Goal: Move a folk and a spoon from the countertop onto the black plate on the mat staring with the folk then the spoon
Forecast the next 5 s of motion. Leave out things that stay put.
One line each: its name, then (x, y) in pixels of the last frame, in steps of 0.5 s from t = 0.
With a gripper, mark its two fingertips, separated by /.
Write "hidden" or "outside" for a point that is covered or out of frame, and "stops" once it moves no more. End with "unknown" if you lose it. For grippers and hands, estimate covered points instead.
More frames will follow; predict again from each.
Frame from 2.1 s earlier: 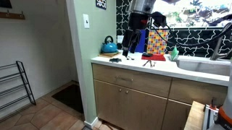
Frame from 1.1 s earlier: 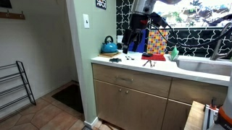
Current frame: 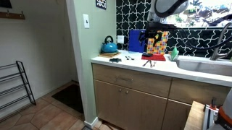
gripper: (153, 46)/(141, 46) (165, 47)/(153, 47) (168, 48)/(156, 48) (169, 49)/(157, 49) (171, 55)/(160, 54) (171, 59)/(160, 58) (169, 60)/(160, 60) (165, 62)/(158, 62) (162, 64)/(156, 63) (161, 63)/(155, 63) (159, 63)/(155, 63)

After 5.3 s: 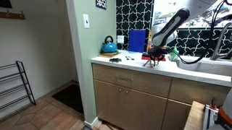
small metal fork: (154, 64) (154, 64) (154, 64) (155, 65) (153, 60) (152, 54) (156, 47) (157, 46) (154, 49) (152, 51) (152, 52)
gripper: (158, 64)/(155, 64) (157, 64)/(154, 63) (158, 64)/(153, 63) (157, 64)/(154, 64) (155, 62)/(154, 62) (152, 54)/(152, 54) (157, 47)/(157, 47) (157, 47)/(157, 47) (155, 48)/(154, 49) (153, 52)/(152, 52) (154, 52)/(153, 52)

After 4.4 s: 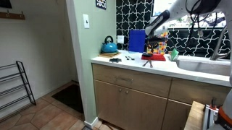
small metal fork: (152, 51) (153, 52) (151, 54) (149, 54) stops
gripper: (152, 51)/(152, 52) (154, 52)/(153, 52) (152, 54)/(152, 54) (150, 55)/(150, 55) (150, 55)/(149, 56) (150, 55)/(149, 56) (150, 54)/(147, 54) (147, 50)/(143, 51) (144, 50)/(137, 51) (140, 53)/(133, 54) (137, 56)/(130, 56)

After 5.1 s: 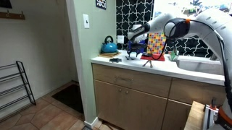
small metal spoon: (131, 58) (131, 58) (132, 58) (134, 53) (145, 44) (153, 42) (156, 42) (156, 43) (155, 44) (154, 45) (154, 47)
gripper: (137, 57)/(130, 57) (134, 58)/(131, 58) (132, 58)/(131, 58) (135, 53)/(134, 53) (145, 45)/(145, 45) (154, 43)/(153, 43) (156, 43)/(156, 43) (157, 44)/(156, 44) (156, 46)/(156, 46) (156, 49)/(156, 48) (156, 50)/(156, 50)

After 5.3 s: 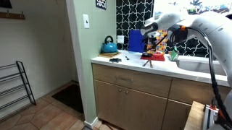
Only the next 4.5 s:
small metal spoon: (153, 49) (152, 53) (152, 54) (152, 55) stops
gripper: (155, 51)/(156, 51) (153, 53)/(153, 53) (152, 54)/(152, 54) (153, 55)/(153, 55) (152, 55)/(152, 55) (151, 55)/(152, 54) (150, 50)/(151, 47) (152, 43)/(150, 40) (158, 36)/(152, 34) (163, 35)/(155, 34)

